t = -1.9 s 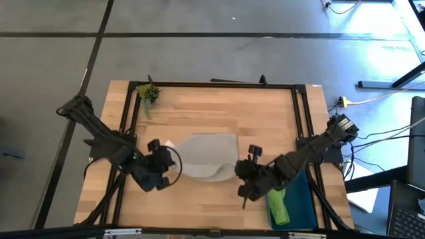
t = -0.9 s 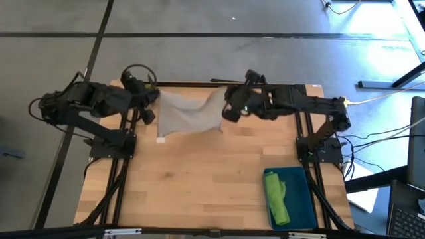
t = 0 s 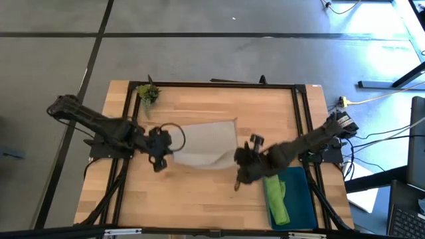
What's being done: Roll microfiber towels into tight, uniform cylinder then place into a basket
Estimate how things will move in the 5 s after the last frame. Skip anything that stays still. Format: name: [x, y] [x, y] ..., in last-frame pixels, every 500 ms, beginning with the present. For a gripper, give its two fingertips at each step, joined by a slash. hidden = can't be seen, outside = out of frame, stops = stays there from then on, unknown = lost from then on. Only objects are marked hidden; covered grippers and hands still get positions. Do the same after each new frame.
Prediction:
robot's left gripper: [172, 152]/[172, 152] [171, 171]/[171, 171] [171, 149]/[171, 149] [170, 132]/[170, 132] [169, 126]/[169, 126] [167, 123]/[168, 124] [170, 128]/[172, 131] [171, 148]/[172, 151] [173, 160]/[174, 163] [180, 152]/[181, 155] [176, 144]/[178, 147]
robot's right gripper: [239, 155]/[240, 155] [234, 181]/[234, 181] [229, 151]/[229, 150] [233, 128]/[233, 128] [234, 123]/[234, 123] [231, 125]/[234, 121] [224, 144]/[226, 137] [223, 153]/[224, 146] [223, 146]/[225, 139] stops

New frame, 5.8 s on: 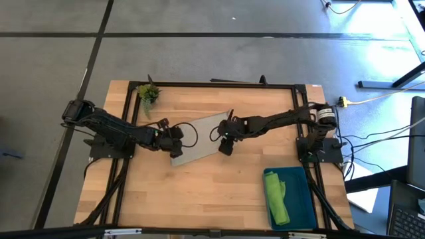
gray microfiber towel: [200, 137] [200, 140] [200, 145] [201, 150] [201, 153] [201, 150] [199, 148] stops
robot's left gripper: [179, 133]/[180, 136] [169, 139]/[171, 142] [171, 162]/[172, 165] [175, 155]/[176, 158] [169, 156]/[170, 159] [174, 167]/[174, 171] [183, 176]/[183, 180] [180, 169]/[180, 173] stops
robot's right gripper: [221, 141]/[224, 135] [220, 151]/[223, 144] [222, 165]/[224, 157] [221, 167]/[223, 159] [218, 160]/[220, 153] [218, 149]/[221, 142] [218, 138]/[221, 131] [215, 157]/[215, 148] [218, 179]/[216, 170] stops

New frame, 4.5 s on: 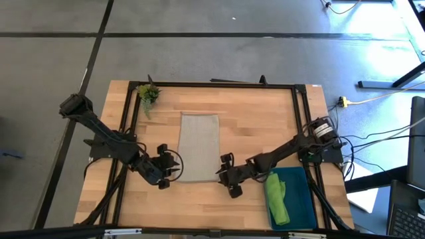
gray microfiber towel: [199, 147] [198, 147] [198, 146] [198, 141] [198, 135] [198, 131] [197, 127] [197, 127] [198, 134] [200, 141] [201, 146]
robot's right gripper: [218, 182]/[216, 174] [217, 180]/[215, 173] [216, 174]/[216, 173] [213, 167]/[213, 167] [210, 140]/[210, 140] [212, 123]/[212, 123] [211, 124]/[211, 123] [210, 123]/[214, 117] [213, 144]/[214, 137] [210, 166]/[211, 159] [206, 176]/[205, 167]

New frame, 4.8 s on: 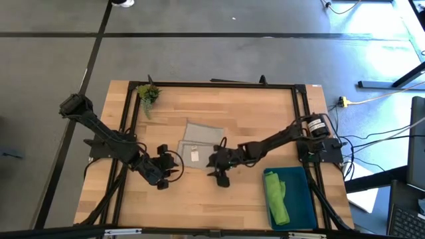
robot's left gripper: [179, 166]/[179, 170] [179, 165]/[179, 169] [179, 165]/[179, 169] [179, 165]/[179, 169] [179, 165]/[179, 169] [180, 163]/[179, 170] [180, 159]/[180, 165] [180, 161]/[180, 162] [182, 162]/[182, 162] [188, 151]/[188, 151] [192, 141]/[192, 141]
robot's right gripper: [207, 175]/[207, 167] [210, 174]/[209, 165] [214, 170]/[213, 162] [214, 169]/[213, 161] [214, 166]/[214, 165] stops

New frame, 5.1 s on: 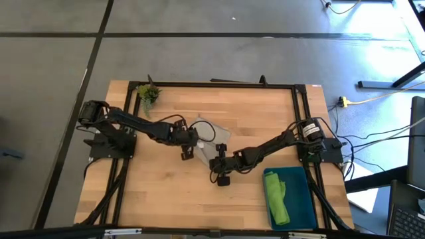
gray microfiber towel: [209, 142] [211, 141] [209, 141] [209, 138] [207, 135] [205, 133] [203, 140] [200, 156] [197, 166] stops
robot's left gripper: [193, 140]/[193, 140] [194, 138]/[194, 138] [191, 139]/[191, 139] [191, 139]/[191, 139] [191, 140]/[191, 140] [191, 140]/[191, 140] [189, 149]/[189, 149] [183, 172]/[183, 172] [180, 178]/[180, 178] stops
robot's right gripper: [213, 166]/[212, 166] [212, 166]/[212, 166] [209, 168]/[209, 167] [206, 160]/[206, 159] [212, 148]/[212, 147] [221, 141]/[222, 140] [222, 153]/[222, 152] [218, 176]/[218, 176] [212, 178]/[212, 177] [209, 175]/[209, 174] [207, 170]/[207, 170]

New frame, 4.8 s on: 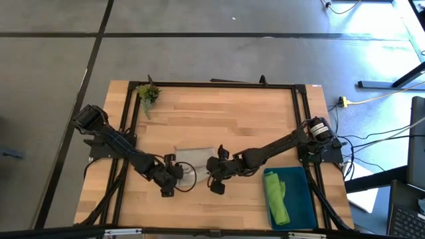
robot's left gripper: [180, 177]/[180, 177] [180, 177]/[180, 177] [179, 176]/[179, 176] [178, 167]/[178, 167] stops
robot's right gripper: [208, 173]/[208, 172] [208, 167]/[208, 167] [208, 167]/[208, 167] [208, 168]/[209, 167] [208, 168]/[208, 167] [207, 168]/[208, 167] [207, 168]/[208, 167] [206, 169]/[208, 165] [205, 167]/[206, 161] [211, 162]/[213, 155] [204, 181]/[204, 174]

